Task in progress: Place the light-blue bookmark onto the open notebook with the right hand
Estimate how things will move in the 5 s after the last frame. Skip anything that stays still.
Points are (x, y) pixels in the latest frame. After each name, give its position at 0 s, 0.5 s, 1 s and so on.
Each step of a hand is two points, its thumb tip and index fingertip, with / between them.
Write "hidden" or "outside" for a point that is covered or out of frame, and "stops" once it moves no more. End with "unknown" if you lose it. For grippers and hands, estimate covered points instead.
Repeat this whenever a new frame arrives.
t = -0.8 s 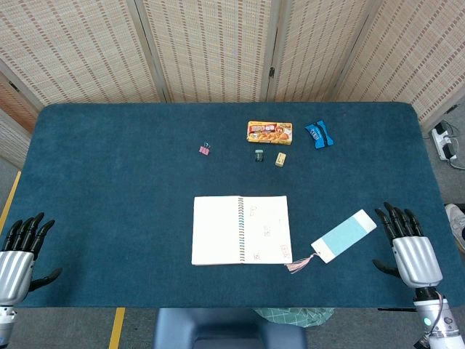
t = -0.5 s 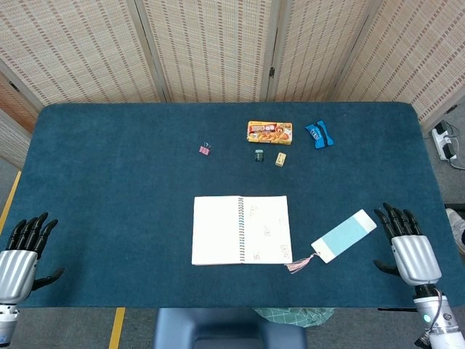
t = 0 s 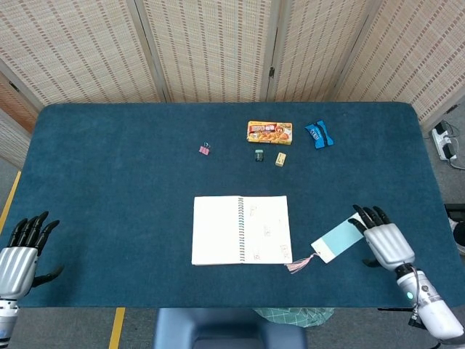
light-blue bookmark with pink tassel: (343, 236) (343, 236) (343, 236) (343, 236) (343, 236) (344, 238) (336, 233) (312, 232) (274, 243) (263, 254) (265, 242)
left robot hand: (63, 266)/(60, 221) (61, 262)/(59, 222) (60, 261)/(58, 222) (60, 260)/(58, 221) stops
right robot hand: (363, 260)/(348, 220) (353, 261)/(336, 225) (347, 261)/(330, 227) (345, 259)/(328, 226) (343, 258)/(328, 225) (343, 256)/(329, 225) (336, 251)/(322, 222) (311, 248)/(297, 226) (272, 255)/(258, 246) (262, 262)/(247, 259) (263, 251)/(249, 250)

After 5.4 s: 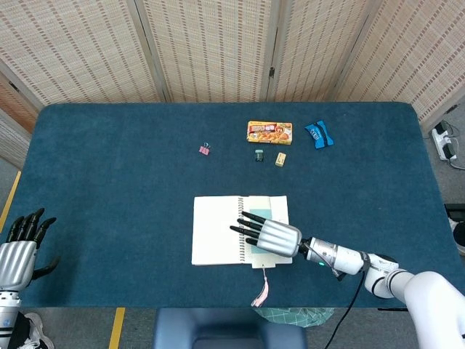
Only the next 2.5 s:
right robot hand: (260, 242)/(246, 240) (259, 240)/(244, 236) (259, 239)/(245, 235) (259, 241)/(243, 236) (265, 242)/(243, 230) (318, 230)/(304, 185)

